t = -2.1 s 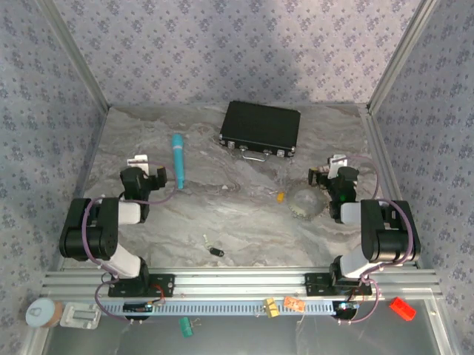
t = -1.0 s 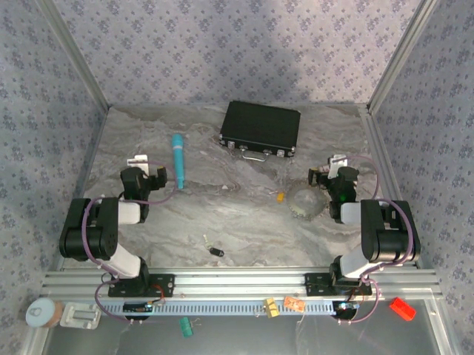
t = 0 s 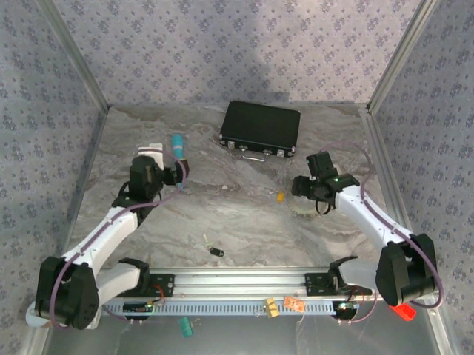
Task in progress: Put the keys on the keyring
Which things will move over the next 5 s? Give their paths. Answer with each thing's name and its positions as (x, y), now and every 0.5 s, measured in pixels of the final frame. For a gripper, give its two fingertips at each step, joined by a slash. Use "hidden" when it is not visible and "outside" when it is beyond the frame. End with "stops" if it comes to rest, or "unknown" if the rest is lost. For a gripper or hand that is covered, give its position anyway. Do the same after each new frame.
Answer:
large metal keyring with yellow tag: (305, 199) (305, 199) (305, 199) (305, 199) (305, 199) (305, 199) (305, 199) (291, 196) (270, 192) (248, 188) (240, 187)
robot's left gripper: (157, 162)/(182, 161) (194, 175)/(217, 177) (200, 193)/(223, 194) (198, 192)/(222, 193) (198, 192)/(221, 193) (197, 193)/(221, 194) (196, 193)/(220, 194) (194, 188)/(218, 190) (181, 163)/(206, 170) (207, 158)/(221, 172) (225, 168)/(233, 183)
robot's right gripper: (298, 188)/(316, 191) (292, 205)/(309, 209) (290, 210)/(302, 209) (289, 215)/(298, 214) (293, 217)/(298, 216) (294, 214)/(299, 213) (296, 214)/(297, 213) (288, 205)/(288, 204) (264, 183)/(264, 183) (249, 174)/(249, 174) (249, 180)/(249, 180)

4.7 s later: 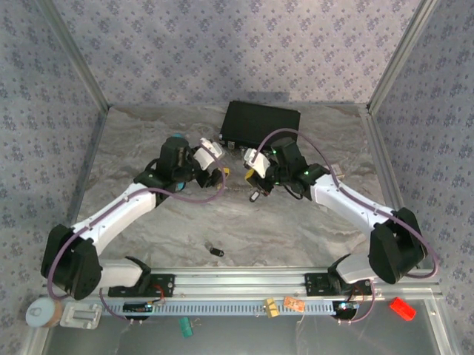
large metal keyring with yellow tag: (239, 186) (240, 187) (242, 188) (244, 190) (243, 186) (241, 186) (240, 188) (238, 191) (241, 195) (247, 194) (242, 198)
robot's left gripper: (216, 155)/(227, 170) (230, 175)/(239, 194) (233, 187)/(237, 200) (240, 189)/(240, 190) (238, 187)/(238, 187) (237, 190)/(237, 190) (235, 191)/(236, 192) (237, 192)/(237, 193) (236, 190)/(239, 193) (223, 174)/(230, 184) (231, 182)/(233, 188)
robot's right gripper: (247, 177)/(247, 177) (249, 181)/(250, 181) (252, 186)/(252, 186) (253, 185)/(254, 185) (252, 177)/(252, 177) (250, 177)/(251, 177) (247, 178)/(247, 178) (246, 177)/(246, 177) (245, 176)/(245, 176) (246, 177)/(246, 177) (240, 181)/(240, 180)

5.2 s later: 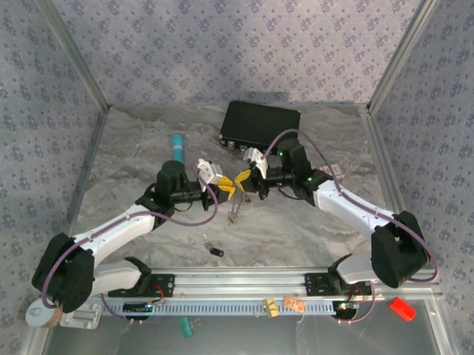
large metal keyring with yellow tag: (237, 201) (236, 206) (234, 206) (232, 207) (232, 208) (238, 207) (238, 212) (238, 214) (236, 211) (233, 212) (230, 210)
robot's left gripper: (232, 184)/(235, 189) (231, 192)/(233, 197) (230, 192)/(232, 198) (233, 194)/(234, 198) (232, 197)/(232, 197) (233, 196)/(233, 196) (234, 200)/(234, 200) (234, 202)/(234, 202) (223, 199)/(226, 207) (228, 199)/(230, 205) (228, 203)/(228, 203)
robot's right gripper: (236, 182)/(236, 182) (234, 185)/(234, 185) (233, 192)/(233, 192) (232, 195)/(232, 194) (236, 195)/(237, 185) (246, 197)/(247, 188) (239, 201)/(239, 194) (238, 200)/(238, 200) (237, 201)/(237, 201) (231, 200)/(231, 200) (230, 203)/(230, 199)

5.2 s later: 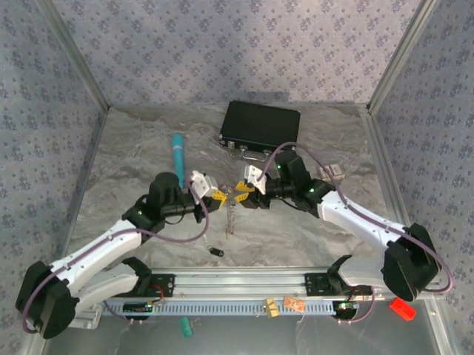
large metal keyring with yellow tag: (230, 210) (225, 200) (224, 204) (223, 210) (221, 213) (226, 217) (233, 222) (232, 220) stops
robot's left gripper: (225, 197)/(225, 197) (221, 185)/(221, 185) (219, 188)/(219, 188) (221, 203)/(221, 203) (226, 204)/(226, 204) (226, 207)/(226, 207) (228, 208)/(228, 208) (228, 208)/(228, 208) (226, 198)/(229, 209) stops
robot's right gripper: (236, 198)/(237, 189) (226, 215)/(227, 208) (224, 203)/(228, 195) (242, 203)/(244, 196) (233, 205)/(234, 198) (232, 208)/(232, 201) (234, 209)/(234, 202) (231, 210)/(231, 206) (230, 207)/(230, 207) (233, 203)/(233, 203) (232, 204)/(232, 204)

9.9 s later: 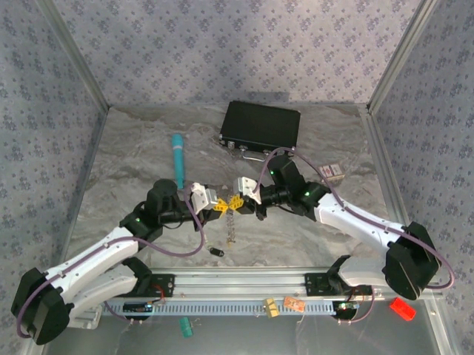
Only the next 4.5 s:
large metal keyring with yellow tag: (230, 220) (230, 219) (227, 214) (211, 206) (213, 207) stops
key with black fob: (213, 248) (213, 248) (213, 248) (213, 248) hidden hidden hidden (245, 229) stops
robot's left gripper: (227, 207)/(227, 207) (228, 205)/(228, 207) (222, 201)/(222, 201) (207, 189)/(207, 189) (205, 190)/(205, 190) (206, 191)/(206, 191) (207, 193)/(207, 193) stops
robot's right gripper: (230, 207)/(230, 207) (229, 207)/(229, 207) (240, 199)/(242, 190) (229, 246)/(231, 236) (211, 253)/(212, 242) (216, 244)/(217, 239) (244, 227)/(251, 220) (247, 220)/(256, 220) (240, 224)/(248, 230) (239, 225)/(245, 230)

